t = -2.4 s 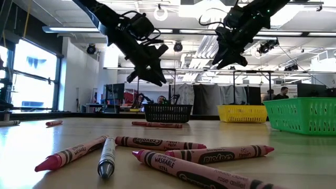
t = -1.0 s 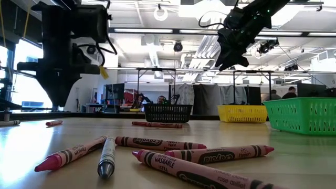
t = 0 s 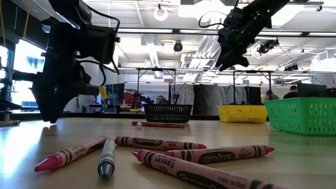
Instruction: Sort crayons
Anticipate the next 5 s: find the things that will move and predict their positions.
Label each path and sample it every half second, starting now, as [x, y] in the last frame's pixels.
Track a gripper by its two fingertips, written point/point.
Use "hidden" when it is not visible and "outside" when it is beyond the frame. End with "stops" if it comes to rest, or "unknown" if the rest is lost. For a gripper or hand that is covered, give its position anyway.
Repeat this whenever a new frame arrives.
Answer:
pink crayon: [152, 124] [165, 125] [175, 125] [181, 125] [184, 124] stops
gray crayon: [7, 123] [7, 123] [7, 123] [7, 123] [6, 124] [4, 124] [24, 119] [74, 107] [124, 94] [154, 87] hidden
red crayon: [167, 125] [181, 126] [186, 125] [190, 125] [193, 125] stops
red crayon: [149, 124] [150, 124] [153, 123] [156, 123] stops
robot's left gripper: [48, 121]/[52, 122] [63, 123]/[68, 124] [52, 123]/[62, 124] [30, 108]/[44, 108] outside/[3, 108] outside outside [75, 89]/[75, 89] [144, 61]/[144, 61] [169, 85]/[169, 85] [162, 89]/[164, 88]
robot's right gripper: [217, 67]/[220, 71] [217, 67]/[220, 71] [217, 67]/[220, 71] [217, 67]/[220, 71] [215, 66]/[219, 70] [215, 66]/[218, 70] [214, 67]/[218, 71] [209, 64]/[213, 68] [207, 62]/[210, 66] [208, 64]/[212, 67] [208, 64]/[212, 67]

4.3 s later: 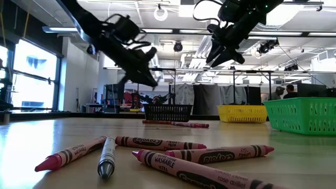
pink crayon: [184, 124] [184, 124] [184, 124] [184, 124] [184, 124] [184, 124] [184, 124] [184, 124] [179, 124] [175, 125] [174, 125]
robot's left gripper: [157, 85]/[157, 85] [166, 87]/[167, 86] [163, 89]/[167, 86] [159, 80]/[162, 77] [117, 63]/[119, 63] [110, 53]/[111, 52] [104, 47]/[106, 46] [102, 44]/[104, 42] [101, 44]/[103, 43] stops
robot's right gripper: [207, 63]/[211, 67] [208, 64]/[212, 67] [209, 65]/[212, 68] [209, 78]/[213, 81] [200, 78]/[206, 82] [185, 92]/[191, 94] [193, 110]/[198, 111] [195, 118]/[200, 119] [192, 123]/[198, 123] [195, 123]/[196, 123] [207, 75]/[207, 75]

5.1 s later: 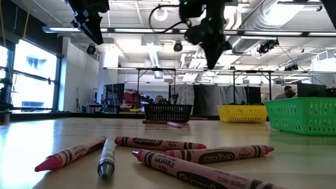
pink crayon: [174, 125] [174, 125] [174, 125] [174, 125] [174, 125] [180, 114] [196, 88] [211, 61] [291, 51] [322, 94] hidden
robot's left gripper: [100, 45]/[102, 44] [101, 44]/[103, 44] [90, 48]/[92, 48] [90, 49]/[91, 48] [90, 49]/[91, 48] [88, 49]/[89, 49] [88, 49]/[89, 49] [82, 50]/[83, 50] [87, 49]/[89, 49] [102, 45]/[104, 44] [102, 45]/[105, 43]
robot's right gripper: [211, 69]/[211, 69] [211, 76]/[211, 76] [189, 90]/[189, 90] [178, 90]/[180, 91] [170, 106]/[178, 108] [168, 131]/[178, 132] [173, 134]/[174, 134] [195, 73]/[195, 73] [298, 51]/[298, 51] [328, 98]/[328, 98] [319, 91]/[320, 93]

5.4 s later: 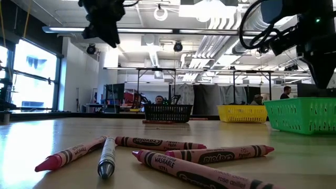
red crayon: [158, 122] [158, 122] [158, 122] [158, 122] [158, 122] [158, 122] [158, 122] [159, 121] [170, 110] [196, 86] [228, 92]
robot's left gripper: [115, 47]/[118, 45] [121, 62]/[124, 60] [120, 62]/[121, 60] [96, 63]/[97, 62] [90, 43]/[91, 42] [84, 33]/[85, 32] [82, 35]/[84, 35] [81, 36]/[83, 36] [81, 36]/[82, 36] [80, 37]/[81, 36] [99, 27]/[101, 26]
robot's right gripper: [323, 88]/[321, 86] [298, 88]/[298, 86] [209, 81]/[213, 84] [165, 107]/[170, 109] [159, 115]/[162, 115] [163, 119]/[166, 119] [163, 122]/[166, 123] [164, 123]/[165, 123] [161, 107]/[161, 107] [202, 83]/[202, 83] [233, 91]/[233, 91]

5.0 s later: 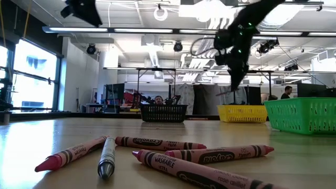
robot's left gripper: [99, 27]/[101, 26] [125, 9]/[128, 6] [130, 15]/[133, 12] [120, 15]/[123, 13] [113, 18]/[115, 16] [109, 21]/[111, 20] [106, 22]/[109, 21] [105, 22]/[108, 21] stops
robot's right gripper: [233, 91]/[233, 91] [242, 105]/[242, 105] [246, 98]/[247, 98] [210, 78]/[210, 78] [196, 98]/[196, 97] [196, 110]/[195, 110] [193, 112]/[192, 111] [194, 112]/[193, 112] [194, 120]/[194, 119] [196, 122]/[196, 122] [197, 120]/[197, 121]

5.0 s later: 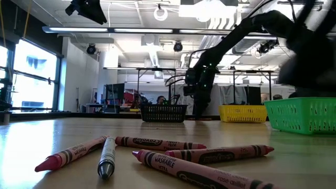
red crayon: [200, 119] [202, 94] [219, 88] [236, 103] hidden hidden hidden hidden hidden hidden hidden
robot's left gripper: [103, 24]/[106, 23] [102, 25]/[105, 24] [100, 25]/[103, 25] [98, 24]/[101, 24] [97, 24]/[100, 24] [105, 26]/[108, 25] [126, 37]/[129, 35] [131, 35]/[133, 33] [125, 24]/[126, 21] [125, 14]/[126, 10] outside
robot's right gripper: [197, 120]/[197, 121] [198, 96]/[198, 96] [216, 90]/[216, 90] [239, 105]/[239, 105] [238, 107]/[242, 108] [238, 69]/[241, 70] [276, 40]/[279, 42] outside outside outside outside

